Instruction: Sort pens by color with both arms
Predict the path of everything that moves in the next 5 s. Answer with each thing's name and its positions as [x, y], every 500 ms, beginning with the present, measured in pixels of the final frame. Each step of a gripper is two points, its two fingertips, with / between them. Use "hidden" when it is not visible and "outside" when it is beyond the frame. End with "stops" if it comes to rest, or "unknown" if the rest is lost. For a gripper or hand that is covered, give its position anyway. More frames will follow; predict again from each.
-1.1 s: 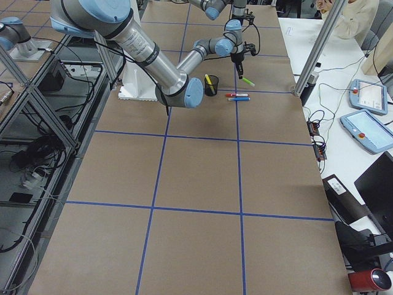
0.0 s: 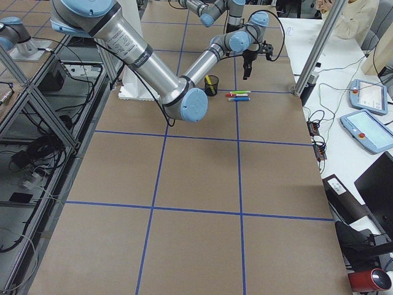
yellow highlighter pen: [210, 84] [210, 84] [210, 84] [210, 84] [210, 83] [210, 80] [210, 77] [221, 68] [233, 61] [246, 71] [246, 76]
robot's left gripper: [229, 51]/[227, 56] [218, 63]/[215, 67] [210, 71]/[206, 75] [209, 74]/[205, 77] [208, 75]/[205, 77] [206, 76]/[205, 78] [206, 71]/[205, 72] [212, 57]/[211, 58] [227, 53]/[226, 54] [238, 64]/[238, 66] [234, 76]/[235, 77]
robot's right gripper: [244, 68]/[244, 79] [251, 72]/[250, 84] [254, 74]/[252, 86] stops

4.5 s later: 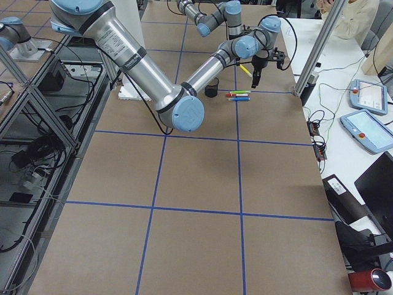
yellow highlighter pen: [246, 71] [246, 75] [246, 80] [245, 84] [243, 87] [242, 89] [242, 89] [242, 89] hidden hidden [242, 89]
robot's left gripper: [238, 64]/[238, 65] [234, 75]/[235, 76] [236, 79]/[236, 80] [239, 77]/[240, 78] [239, 77]/[240, 79] [238, 75]/[239, 79] [246, 55]/[246, 61] [252, 24]/[251, 29] [249, 0]/[246, 5] outside outside
robot's right gripper: [254, 75]/[253, 88] [254, 76]/[253, 88] [254, 76]/[253, 88] [254, 76]/[253, 89] [254, 76]/[253, 88] [254, 75]/[254, 88] [257, 77]/[257, 90] [263, 91]/[265, 105] [268, 114]/[271, 130] [254, 144]/[258, 162] [241, 163]/[244, 183]

